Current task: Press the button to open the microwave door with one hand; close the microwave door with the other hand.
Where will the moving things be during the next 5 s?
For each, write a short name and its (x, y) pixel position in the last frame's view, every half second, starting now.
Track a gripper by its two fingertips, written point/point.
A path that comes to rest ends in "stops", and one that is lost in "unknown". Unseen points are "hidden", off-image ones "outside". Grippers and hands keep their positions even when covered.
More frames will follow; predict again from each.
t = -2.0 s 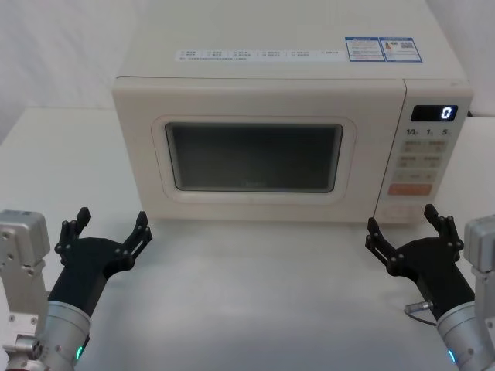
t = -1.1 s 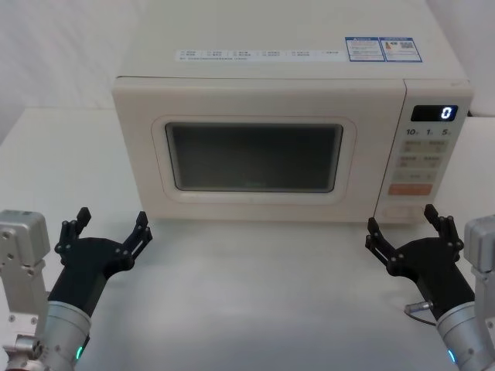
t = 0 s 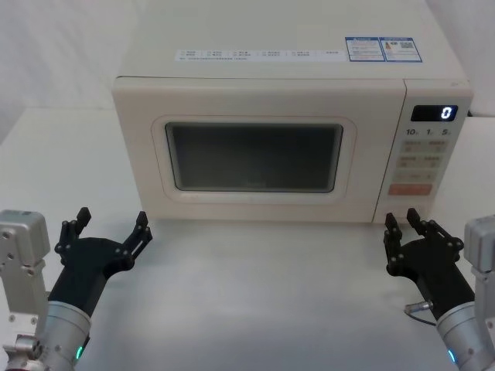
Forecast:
microwave door: (259, 149) (259, 149) (259, 149) (259, 149) (259, 149) (259, 149) (259, 149) (258, 149) (252, 169) (230, 205) (193, 220)
right gripper: (390, 215)/(411, 210) (400, 215)/(406, 214) (401, 216)/(408, 216) (410, 218)/(416, 217) (399, 212)/(405, 212) (397, 212)/(403, 211) (401, 212)/(406, 212) (398, 209)/(405, 208) (394, 205)/(400, 205) (393, 206)/(399, 205) (397, 209)/(403, 209)

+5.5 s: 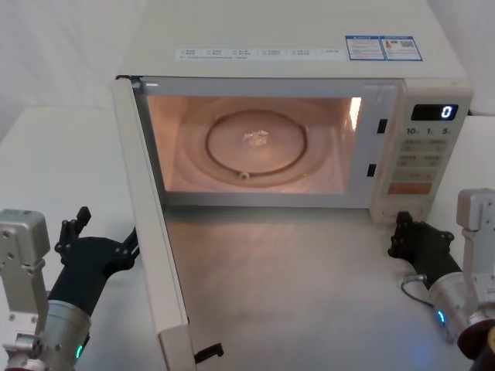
left gripper: (85, 209)/(143, 213) (85, 209)/(143, 213) (85, 209)/(143, 213) (85, 210)/(143, 214) (85, 210)/(143, 214) (85, 209)/(143, 213) (85, 208)/(143, 212) (85, 207)/(143, 211) (85, 208)/(143, 212) (87, 210)/(141, 214) (97, 210)/(130, 213)
right gripper: (401, 213)/(407, 213) (408, 213)/(415, 212) (416, 212)/(422, 211) (466, 208)/(472, 207) (493, 200)/(493, 199) (493, 199)/(493, 198) (486, 198)/(493, 193) (475, 199)/(493, 191) (473, 201)/(493, 191) stops

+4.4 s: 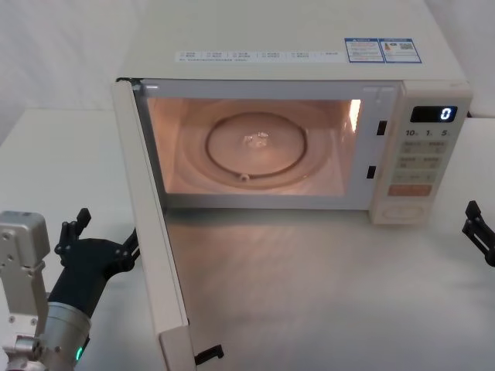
microwave door: (157, 235) (157, 235) (157, 235) (157, 235) (157, 235) (157, 235) (157, 235) (157, 235) (157, 235) (166, 235) (204, 227)
left gripper: (85, 210)/(143, 214) (95, 209)/(132, 213) (107, 213)/(119, 214) (109, 214)/(115, 215) (93, 207)/(99, 208) (49, 212)/(56, 214) (82, 215)/(88, 219) (97, 218)/(101, 225) (85, 203)/(90, 210) (123, 199)/(129, 206) (174, 191)/(178, 198)

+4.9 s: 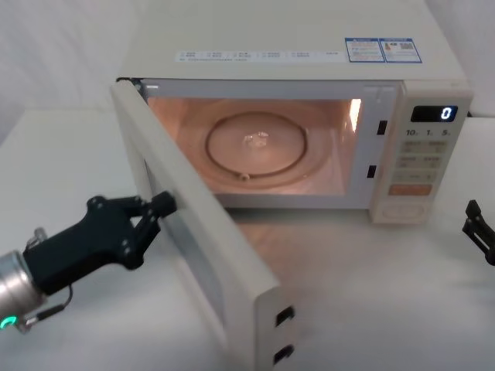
microwave door: (198, 231) (227, 211) (247, 197) (252, 191) (256, 183) (258, 176) (259, 169) (260, 163) (260, 159) (260, 155) (260, 153)
left gripper: (168, 195)/(172, 202) (197, 177)/(202, 182) (218, 162)/(224, 166) (230, 154)/(236, 157) (242, 145)/(248, 148) (242, 134)/(248, 136) (246, 121)/(253, 124) (254, 112)/(260, 115) (261, 115)/(268, 118) (266, 110)/(272, 113) (278, 106)/(285, 109)

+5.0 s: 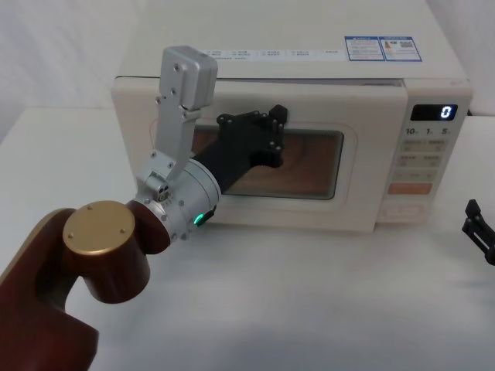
left gripper: (278, 106)/(285, 109) (275, 105)/(281, 108) (275, 104)/(281, 107) (282, 125)/(288, 128) (283, 142)/(290, 146) (254, 151)/(261, 155) (210, 159)/(216, 162) (149, 173)/(155, 175) (111, 187)/(118, 188) (79, 198)/(90, 199) (69, 196)/(97, 198)

